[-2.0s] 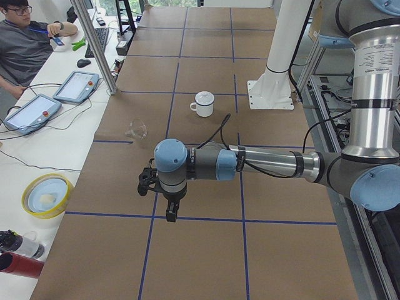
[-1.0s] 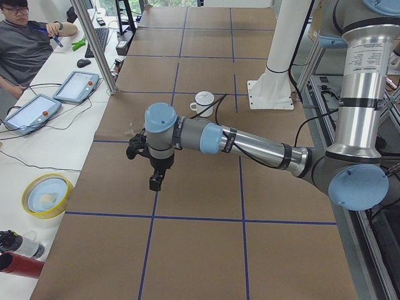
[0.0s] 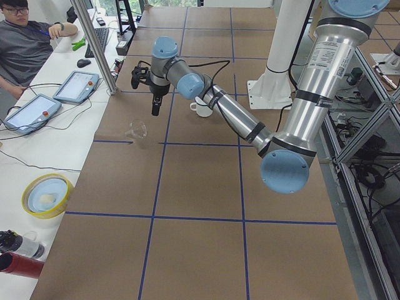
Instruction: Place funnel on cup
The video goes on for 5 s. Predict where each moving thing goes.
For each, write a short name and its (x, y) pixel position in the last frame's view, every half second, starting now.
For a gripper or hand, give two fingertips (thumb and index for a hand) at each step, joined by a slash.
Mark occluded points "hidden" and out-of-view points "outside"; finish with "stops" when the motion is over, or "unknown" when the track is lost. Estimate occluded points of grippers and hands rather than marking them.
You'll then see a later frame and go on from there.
human hand on the right: (48, 32)/(51, 37) (48, 36)/(50, 40) (48, 40)/(50, 44) (48, 43)/(49, 47) (48, 43)/(50, 47) (47, 42)/(50, 46) (47, 41)/(49, 44) (47, 36)/(48, 40) (45, 29)/(47, 32) (43, 25)/(45, 29) (41, 24)/(43, 27)
robot's left gripper: (154, 117)/(158, 100) (183, 97)/(182, 83) (200, 95)/(197, 83) (206, 98)/(202, 88) (206, 98)/(203, 88) (205, 98)/(202, 88) (205, 99)/(202, 89) (204, 99)/(202, 90) (205, 99)/(202, 91) (204, 97)/(203, 93) (204, 92)/(202, 88)

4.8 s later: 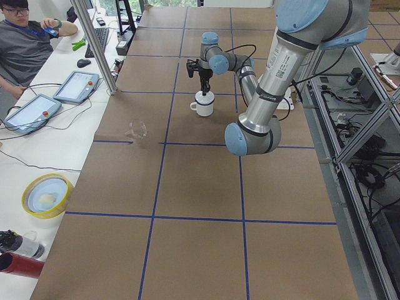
white round cup lid: (204, 96) (206, 96) (208, 96) (208, 105) (207, 118) (206, 128) stops
human hand on the right: (41, 24)/(44, 28) (40, 23)/(43, 27) (38, 21)/(42, 25) (37, 19)/(41, 23) (36, 17)/(41, 21) (37, 15)/(41, 19) (41, 16)/(45, 19) (44, 17)/(48, 20) stops
robot's left gripper: (204, 96)/(203, 92) (202, 84)/(201, 80) (207, 95)/(207, 90) (203, 117)/(202, 112) (204, 126)/(204, 122) (205, 128)/(204, 123) (205, 127)/(204, 120) (192, 118)/(187, 105) (175, 113)/(164, 101) (157, 120)/(145, 110) (146, 129)/(134, 120)

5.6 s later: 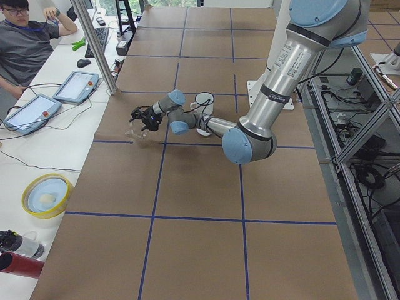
clear glass funnel: (137, 130) (136, 131) (135, 127) (131, 113) (148, 93) (169, 76) (194, 72) (198, 82) (202, 92) (204, 96) (204, 97)
human hand on the right: (46, 17)/(50, 20) (50, 15)/(54, 18) (53, 12)/(57, 15) (51, 7)/(56, 9) (45, 4)/(49, 6) (39, 2)/(41, 3) (37, 3)/(35, 2) (39, 5)/(39, 6) (40, 7)/(44, 9) (41, 11)/(46, 14) (40, 8)/(42, 10)
robot's left gripper: (142, 130)/(131, 122) (135, 127)/(130, 123) (131, 124)/(130, 124) (127, 105)/(127, 104) (145, 79)/(145, 78) (167, 61)/(166, 60) (190, 65)/(189, 65) (200, 79)/(200, 79) (201, 88)/(200, 87) (199, 90)/(199, 90) (199, 91)/(199, 91)

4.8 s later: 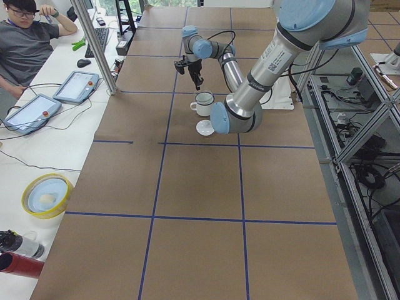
human hand on the right: (41, 14)/(46, 16) (40, 3)/(38, 2) outside outside outside outside outside outside outside outside (38, 3)/(42, 4)
robot's left gripper: (199, 91)/(199, 91) (199, 91)/(198, 91) (201, 93)/(195, 86) (195, 95)/(192, 84) (177, 126)/(180, 111) (174, 189)/(181, 170) (186, 224)/(188, 201) (187, 226)/(187, 202) (182, 220)/(183, 197) (180, 219)/(181, 195) (179, 215)/(180, 192)

